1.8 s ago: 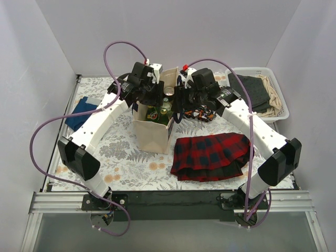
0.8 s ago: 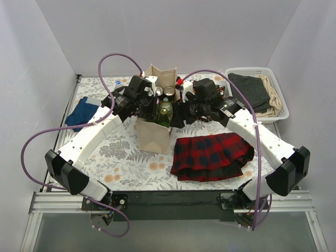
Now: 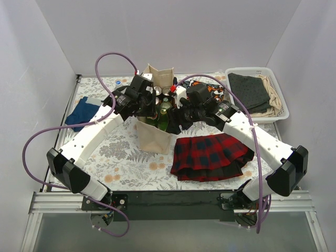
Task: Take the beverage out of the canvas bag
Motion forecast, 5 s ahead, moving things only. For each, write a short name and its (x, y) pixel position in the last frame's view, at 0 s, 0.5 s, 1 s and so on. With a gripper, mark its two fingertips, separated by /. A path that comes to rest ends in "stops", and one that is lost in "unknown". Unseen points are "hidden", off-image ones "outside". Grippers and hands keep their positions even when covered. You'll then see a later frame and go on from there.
robot's left gripper: (150, 112)/(156, 113) (153, 107)/(162, 107) (152, 104)/(162, 104) (148, 103)/(158, 102) (149, 104)/(158, 103) (149, 108)/(156, 107) (150, 109)/(156, 108) (150, 108)/(155, 107) (150, 108)/(154, 107) (150, 106)/(155, 105) (150, 101)/(154, 101)

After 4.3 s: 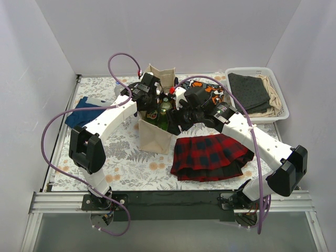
green bottle with yellow label: (152, 115) (152, 112) (153, 109) (153, 106) (154, 102) (155, 98) (152, 94) (149, 89) (141, 83) (131, 82) (128, 91)
robot's left gripper: (150, 108)/(155, 108) (150, 102)/(154, 102) (150, 96)/(155, 96) (150, 100)/(155, 99) (151, 92)/(156, 92) (151, 87)/(156, 87) (147, 80)/(152, 80) (143, 74)/(148, 74) (134, 64)/(139, 64) (121, 61)/(127, 61) (116, 77)/(121, 77)

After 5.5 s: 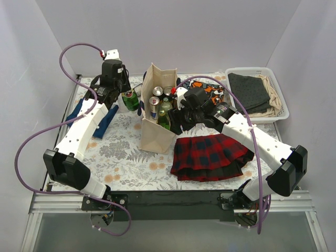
green bottle with yellow label: (130, 99) (132, 101) (135, 104) (134, 107) (128, 107) (123, 109) (120, 112) stops
robot's left gripper: (122, 83)/(127, 82) (127, 88)/(131, 87) (129, 90)/(134, 89) (129, 95)/(133, 94) (121, 94)/(126, 93) (117, 96)/(122, 95) (112, 101)/(116, 99) (113, 103)/(117, 101) (109, 100)/(120, 97) (114, 73)/(125, 70) (161, 76)/(169, 77)
robot's right gripper: (171, 131)/(181, 124) (171, 131)/(181, 124) (171, 131)/(181, 124) (171, 131)/(181, 124) (170, 131)/(181, 124) (170, 131)/(181, 124) (170, 131)/(181, 124) (170, 131)/(181, 124) (170, 131)/(181, 124) (173, 129)/(183, 122) (177, 124)/(188, 118)

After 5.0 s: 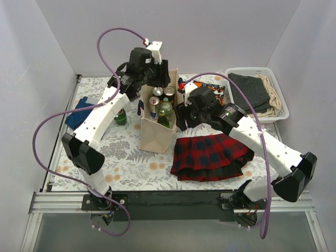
green bottle with red label: (163, 122) (163, 122) (163, 122) (163, 122) (163, 122) (163, 122) (163, 121) (166, 116) (165, 115) (164, 113) (165, 103)
robot's left gripper: (162, 78)/(170, 80) (165, 93)/(171, 94) (162, 101)/(170, 102) (157, 110)/(167, 111) (160, 115)/(169, 116) (161, 116)/(166, 116) (161, 116)/(166, 116) (164, 107)/(168, 108) (163, 107)/(167, 107) (163, 105)/(167, 106) (162, 92)/(166, 93)

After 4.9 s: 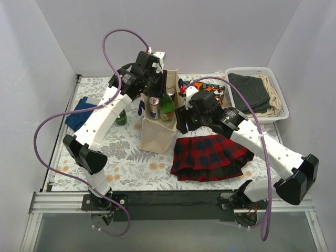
green bottle with red label: (166, 104) (159, 98) (153, 93) (144, 109) (134, 127) (132, 125) (130, 123) stops
robot's left gripper: (162, 93)/(167, 94) (156, 87)/(161, 87) (147, 75)/(152, 75) (132, 63)/(138, 62) (125, 56)/(125, 56) (134, 78)/(134, 78) (131, 92)/(136, 91) (129, 99)/(134, 98) (134, 108)/(140, 107) (137, 113)/(144, 112) (140, 109)/(146, 108)
robot's right gripper: (177, 127)/(188, 121) (177, 127)/(189, 121) (177, 127)/(189, 121) (177, 127)/(189, 121) (177, 127)/(189, 121) (178, 126)/(190, 120) (177, 122)/(190, 116) (177, 117)/(189, 111) (176, 116)/(189, 110) (174, 116)/(186, 109) (170, 113)/(183, 107)

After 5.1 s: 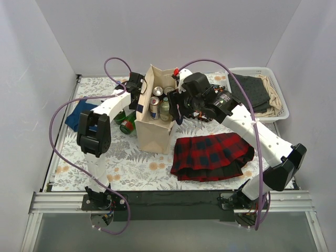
green bottle with red label: (130, 122) (130, 122) (130, 122) (132, 124) (134, 125) (135, 126) (135, 126) (136, 125) (136, 123) (136, 118) (136, 115)
robot's left gripper: (140, 109)/(146, 108) (139, 109)/(145, 108) (140, 108)/(145, 108) (140, 109)/(145, 109) (139, 112)/(145, 112) (140, 113)/(145, 113) (140, 113)/(144, 113) (139, 110)/(143, 110) (138, 106)/(142, 106) (136, 99)/(140, 99) (134, 102)/(137, 102)

